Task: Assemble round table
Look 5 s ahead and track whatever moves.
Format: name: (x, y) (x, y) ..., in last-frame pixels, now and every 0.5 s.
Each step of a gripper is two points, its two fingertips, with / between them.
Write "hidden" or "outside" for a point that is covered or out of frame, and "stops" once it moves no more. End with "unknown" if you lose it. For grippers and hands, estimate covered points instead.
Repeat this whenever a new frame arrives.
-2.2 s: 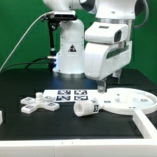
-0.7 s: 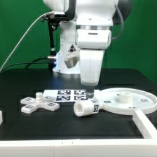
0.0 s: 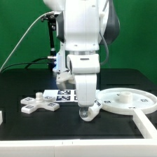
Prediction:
gripper: (84, 116)/(81, 107) (85, 115)/(84, 106) (85, 116)/(83, 106) (84, 107)/(92, 99) (81, 104)/(101, 98) (80, 97)/(105, 95) (81, 97)/(106, 97) (84, 100)/(97, 105) (82, 100)/(94, 105) (83, 108)/(96, 115) (86, 109)/(93, 113)

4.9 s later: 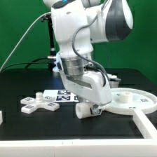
white cylindrical table leg: (90, 109) (87, 104) (85, 98) (81, 96) (77, 97) (74, 98) (72, 99) stops
gripper: (86, 109)/(93, 113) (79, 104)/(89, 107) (78, 97)/(89, 98) (70, 97)/(83, 97) (73, 98)/(86, 98) (66, 100)/(79, 100) (63, 100)/(82, 100) (64, 95)/(84, 94) (83, 82)/(103, 82) (99, 84)/(119, 84) (117, 83)/(139, 84)

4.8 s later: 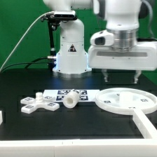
white round tabletop: (127, 101) (127, 101) (127, 101) (127, 101) (128, 101) (124, 95) (119, 89) (113, 87) (110, 90) (107, 98) (103, 109)
gripper: (108, 82)/(130, 82) (120, 88)/(141, 89) (120, 95)/(141, 95) (118, 98)/(138, 99) (122, 99)/(135, 99) (117, 93)/(130, 93) (111, 86)/(125, 86) (104, 85)/(119, 84) (102, 88)/(117, 86) (92, 96)/(108, 93) (92, 100)/(107, 97)

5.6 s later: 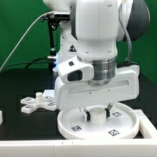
white round tabletop: (98, 122) (99, 128) stops
gripper: (89, 120)/(105, 117) (90, 125)/(106, 123) (85, 125)/(109, 121) (79, 101)/(105, 98) (72, 100)/(98, 99) (62, 93)/(87, 93) (55, 88)/(79, 92) (53, 88)/(75, 92) (54, 90)/(76, 94) (61, 92)/(82, 96) (61, 96)/(81, 101)

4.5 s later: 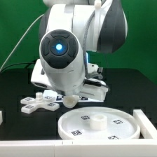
white cylindrical table leg: (72, 99) (72, 99) (72, 99) (72, 99) (77, 93) (83, 86) (88, 78) (91, 73) (95, 79) (101, 81) (98, 85)
gripper: (61, 92)/(82, 96) (61, 96)/(81, 101) (61, 96)/(81, 101) (65, 97)/(77, 100) (69, 87)/(82, 90) (78, 79)/(92, 81) (83, 77)/(97, 78) (83, 70)/(99, 70) (87, 76)/(104, 75) (91, 78)/(108, 77) (89, 80)/(106, 80)

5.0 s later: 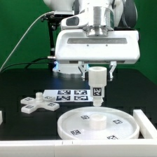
white cylindrical table leg: (98, 85) (99, 94) (99, 101) (99, 103) (99, 104) (99, 104) (99, 104) (98, 104) (97, 105) (99, 105) (100, 105)
gripper: (89, 80)/(106, 80) (90, 89)/(107, 90) (91, 96)/(107, 96) (90, 99)/(107, 99) (86, 99)/(111, 100) (87, 94)/(115, 94) (90, 96)/(112, 96) (92, 96)/(109, 97) (92, 96)/(104, 99) (97, 95)/(102, 99) (92, 94)/(112, 98)

